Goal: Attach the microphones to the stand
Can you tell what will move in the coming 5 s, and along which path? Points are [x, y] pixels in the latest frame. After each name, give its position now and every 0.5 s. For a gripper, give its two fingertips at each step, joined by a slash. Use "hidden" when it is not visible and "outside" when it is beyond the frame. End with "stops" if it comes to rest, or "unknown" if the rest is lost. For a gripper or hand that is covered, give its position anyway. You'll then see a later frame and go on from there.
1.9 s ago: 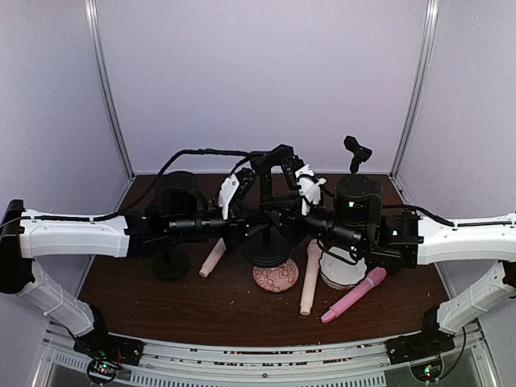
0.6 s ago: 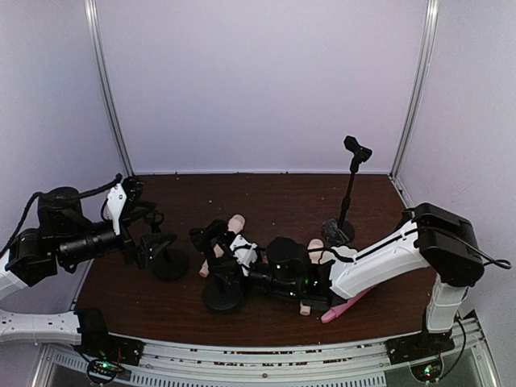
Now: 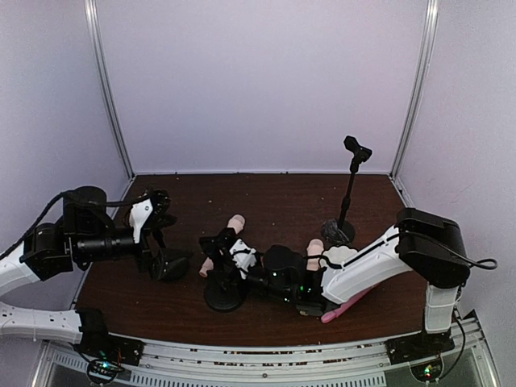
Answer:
pale pink microphone: [310, 276] [310, 276] [310, 276] [310, 276] [310, 276] [310, 276] [310, 276] [301, 253] [284, 216] [263, 198] [243, 182]
left gripper: [193, 254]/[177, 219] [199, 257]/[186, 220] [207, 246]/[196, 211] [214, 238]/[203, 205] [212, 234]/[202, 202] [204, 233]/[194, 200] [197, 231]/[187, 198] [199, 230]/[189, 197] [203, 228]/[193, 197] [227, 210]/[220, 185] [250, 191]/[246, 173]
right gripper: [208, 274]/[214, 262] [242, 275]/[258, 260] [268, 285]/[285, 274] [290, 299]/[307, 292] [299, 304]/[320, 301] [298, 300]/[319, 299] [299, 298]/[317, 298] [292, 287]/[306, 287] [279, 265]/[293, 263] [264, 250]/[279, 244] [251, 234]/[266, 224]

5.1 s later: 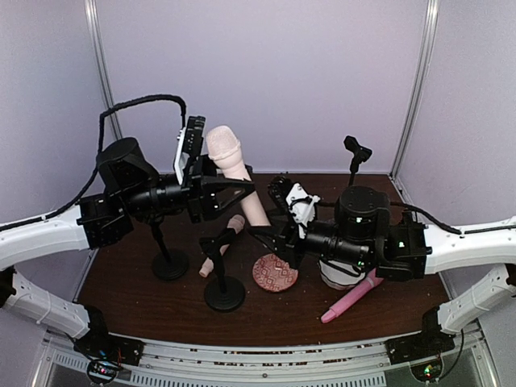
pale pink microphone: [239, 178] [236, 172] [234, 165] [241, 163] [252, 162] [259, 166] [249, 191] [246, 198] stops
left gripper: [255, 187]/[252, 170] [252, 172]/[247, 161] [249, 157]/[243, 152] [245, 168]/[234, 160] [242, 186]/[224, 172] [235, 212]/[215, 191] [221, 255]/[209, 225] [219, 260]/[210, 231] [219, 261]/[212, 234] [219, 257]/[212, 234] [218, 255]/[212, 235]
right gripper: [248, 231]/[263, 219] [249, 231]/[265, 217] [250, 231]/[266, 214] [256, 226]/[272, 211] [264, 218]/[278, 208] [270, 217]/[283, 210] [267, 240]/[279, 229] [265, 246]/[277, 234] [265, 244]/[278, 232] [264, 245]/[277, 232] [262, 248]/[275, 235]

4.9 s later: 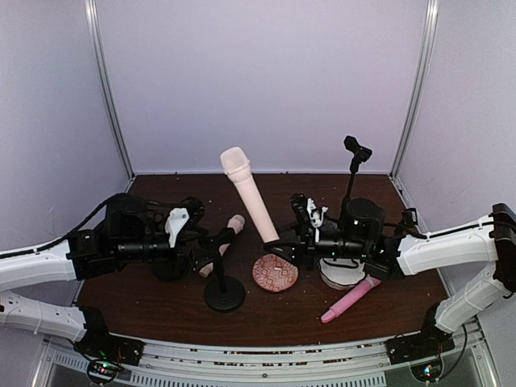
short black microphone stand: [222, 274] [225, 274] [227, 275] [230, 280] [224, 284] stops
pale pink microphone: [250, 197] [244, 205] [236, 213] [224, 219] [222, 225] [223, 232] [223, 232] [224, 232] [223, 233] [223, 234] [224, 229]
left gripper: [216, 256]/[210, 234] [222, 252]/[217, 238] [226, 250]/[223, 242] [228, 252]/[226, 243] [224, 256]/[220, 243] [219, 259]/[214, 237] [209, 258]/[202, 226] [199, 256]/[186, 223] [196, 254]/[183, 222] stops
right gripper: [264, 246]/[277, 233] [259, 252]/[271, 240] [253, 259]/[263, 247] [241, 265]/[251, 252] [239, 270]/[250, 255] [240, 272]/[249, 253] [236, 260]/[244, 236] [234, 265]/[240, 238] [225, 271]/[232, 243] [219, 261]/[229, 242] [222, 251]/[232, 235]

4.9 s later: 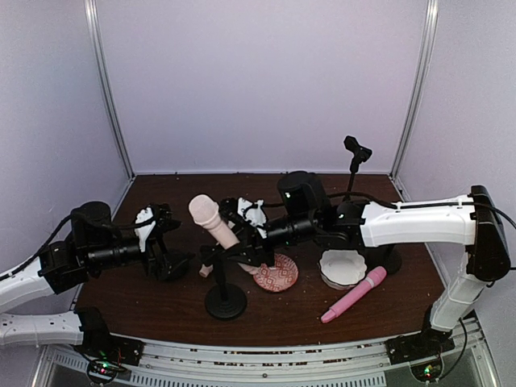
short black microphone stand: [223, 285] [227, 256] [247, 208] [266, 200] [271, 210] stops
pale pink microphone: [223, 233] [231, 199] [258, 159] [278, 156] [280, 167] stops
tall black telescopic microphone stand: [347, 196] [347, 196] [347, 196] [347, 196] [347, 196] [347, 196] [347, 196] [347, 196] [347, 196] [347, 195] [353, 188]
left gripper: [195, 256]/[181, 223] [195, 256]/[181, 223] [196, 256]/[182, 224] [197, 258]/[184, 226] [199, 260]/[186, 228] [201, 262]/[188, 231] [203, 261]/[189, 231] [203, 261]/[190, 231] [204, 262]/[191, 232] [206, 264]/[193, 234] [212, 264]/[200, 237]
right gripper: [222, 256]/[231, 239] [225, 220]/[235, 209] [249, 174]/[259, 166] [269, 168]/[278, 162] [274, 177]/[285, 172] [282, 173]/[294, 168] [319, 151]/[334, 147] [345, 155]/[359, 154] [348, 191]/[363, 190] [345, 184]/[355, 185] [351, 172]/[360, 173]

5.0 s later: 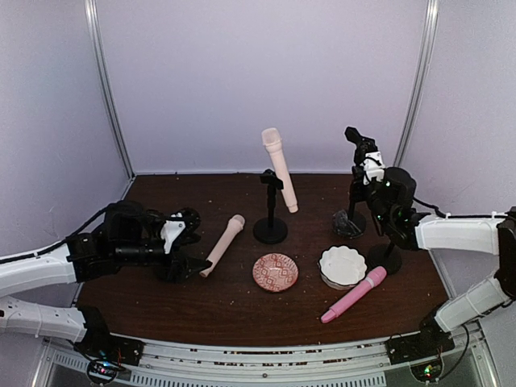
tall black telescopic microphone stand: [354, 187] [348, 187] [324, 215] [308, 219] [299, 219] [290, 217] [275, 191] [273, 187] [276, 198] [270, 215] [256, 218]
left gripper: [212, 264]/[201, 237] [244, 257]/[235, 235] [281, 271]/[276, 253] [290, 271]/[286, 256] [286, 268]/[283, 256] [280, 263]/[277, 252] [273, 241]/[270, 234] [273, 242]/[270, 233] [274, 250]/[271, 242] [268, 273]/[271, 264] [258, 276]/[261, 268]
right gripper: [352, 171]/[360, 173] [348, 169]/[357, 169] [325, 195]/[333, 192] [310, 198]/[318, 194] [302, 196]/[314, 188] [294, 198]/[312, 186] [286, 218]/[305, 206] [269, 215]/[285, 203] [262, 214]/[276, 205] [256, 237]/[268, 224] [254, 246]/[265, 222]

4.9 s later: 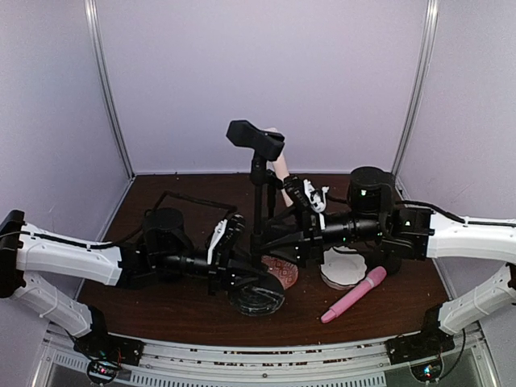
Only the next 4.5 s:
tall black telescopic microphone stand: [257, 219] [248, 206] [251, 208] [253, 216] [257, 227] [260, 225] [264, 229] [264, 232] [263, 234] [260, 239]
left gripper: [260, 278]/[263, 270] [251, 259]/[248, 251] [252, 260]/[249, 251] [252, 267]/[251, 258] [255, 283]/[257, 274] [257, 282]/[260, 273] [260, 280]/[262, 271] [260, 278]/[262, 269] [260, 277]/[261, 268] [260, 273]/[260, 264]
right gripper: [255, 249]/[264, 223] [250, 228]/[266, 211] [241, 223]/[252, 215] [246, 232]/[256, 223] [259, 244]/[267, 230] [276, 226]/[285, 211] [280, 197]/[290, 181] [275, 196]/[286, 184] [271, 197]/[282, 188] [265, 204]/[276, 197]

